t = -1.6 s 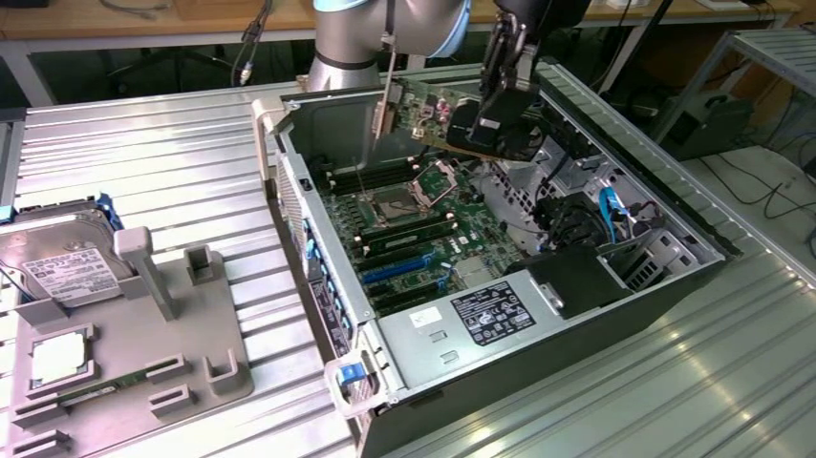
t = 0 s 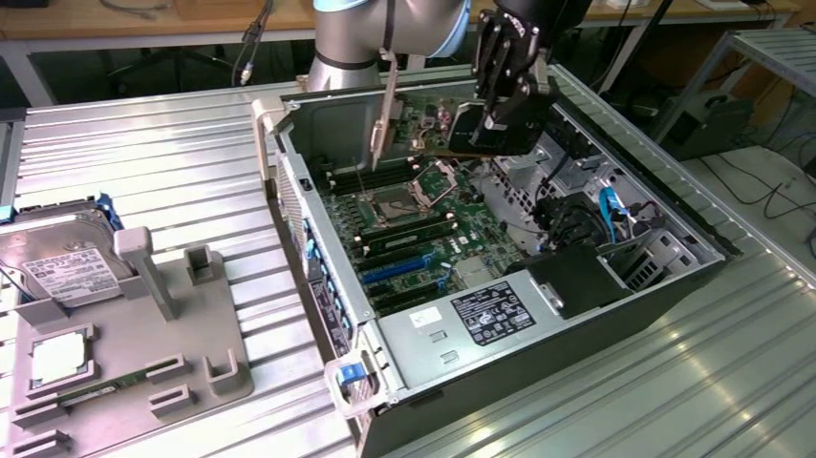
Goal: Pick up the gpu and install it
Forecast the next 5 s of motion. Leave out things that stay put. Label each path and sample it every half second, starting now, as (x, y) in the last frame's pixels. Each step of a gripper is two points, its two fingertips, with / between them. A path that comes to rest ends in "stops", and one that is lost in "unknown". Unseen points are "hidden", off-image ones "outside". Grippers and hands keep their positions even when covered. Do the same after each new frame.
graphics card with metal bracket: (462, 125) (462, 126) (463, 127) (466, 129) (468, 131) (467, 133) (467, 135) (466, 138) (464, 140) (462, 143) (460, 146)

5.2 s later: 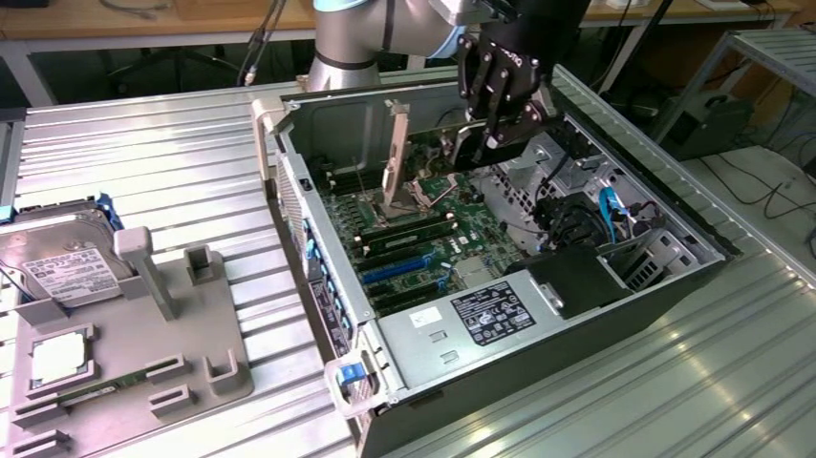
graphics card with metal bracket: (459, 149) (457, 152) (456, 155) (454, 159) (452, 162) (452, 166) (449, 169) (447, 172) stops
gripper: (473, 146)/(483, 158) (472, 150)/(481, 162) (471, 153)/(480, 166) (470, 156)/(479, 168) (469, 159)/(478, 171) (468, 161)/(477, 173) (467, 165)/(475, 177) (464, 168)/(473, 180) stops

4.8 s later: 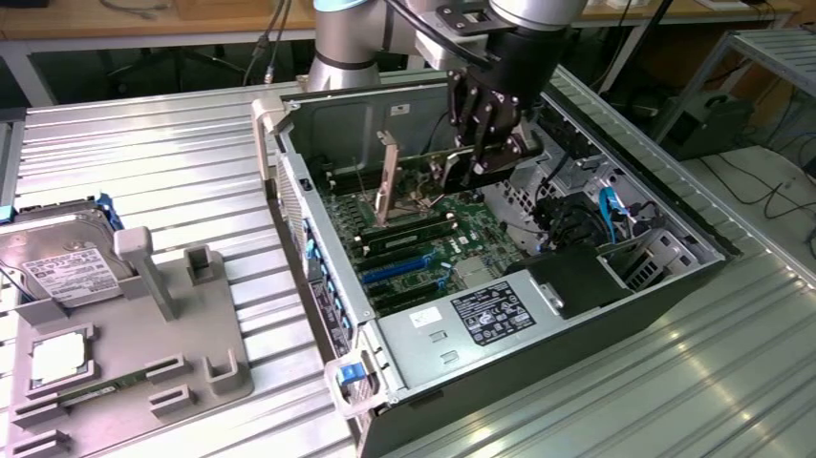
graphics card with metal bracket: (446, 174) (445, 176) (444, 177) (442, 178) (442, 180) (440, 183) (439, 187) (437, 190) (435, 193) (432, 196) (429, 198)
gripper: (463, 170)/(471, 181) (460, 169)/(469, 181) (460, 170)/(468, 182) (459, 172)/(467, 184) (458, 174)/(466, 186) (457, 177)/(465, 189) (456, 180)/(464, 192) (455, 184)/(463, 196) (452, 190)/(460, 201) (448, 193)/(456, 205) (445, 196)/(452, 208)

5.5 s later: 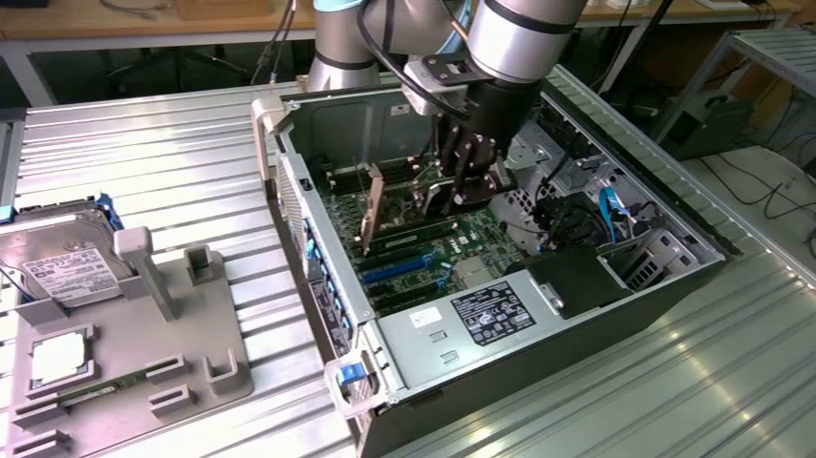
graphics card with metal bracket: (426, 201) (425, 203) (424, 205) (424, 207) (422, 210) (420, 212) (415, 215) (411, 219) (407, 224) (404, 228) (402, 232)
gripper: (444, 197)/(452, 209) (444, 200)/(452, 212) (443, 202)/(450, 214) (442, 205)/(449, 216) (442, 206)/(449, 218) (439, 209)/(446, 221) (435, 213)/(441, 224) (433, 215)/(439, 226) (430, 219)/(436, 231) stops

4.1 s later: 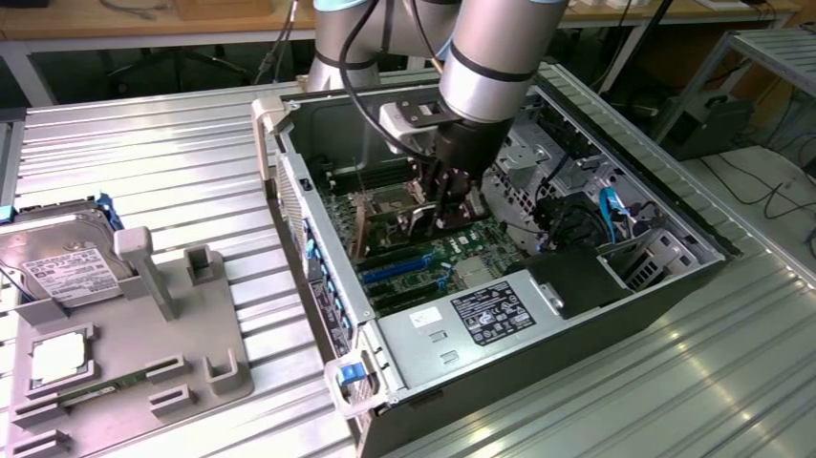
graphics card with metal bracket: (407, 225) (404, 229) (401, 232) (398, 236) (396, 239) (394, 241) (392, 244) (388, 246) stops
gripper: (429, 220)/(435, 231) (427, 222)/(433, 234) (426, 224)/(432, 236) (423, 231)/(429, 242) (418, 235)/(424, 246) (418, 237)/(424, 248) (415, 238)/(421, 250) (412, 240)/(418, 252) stops

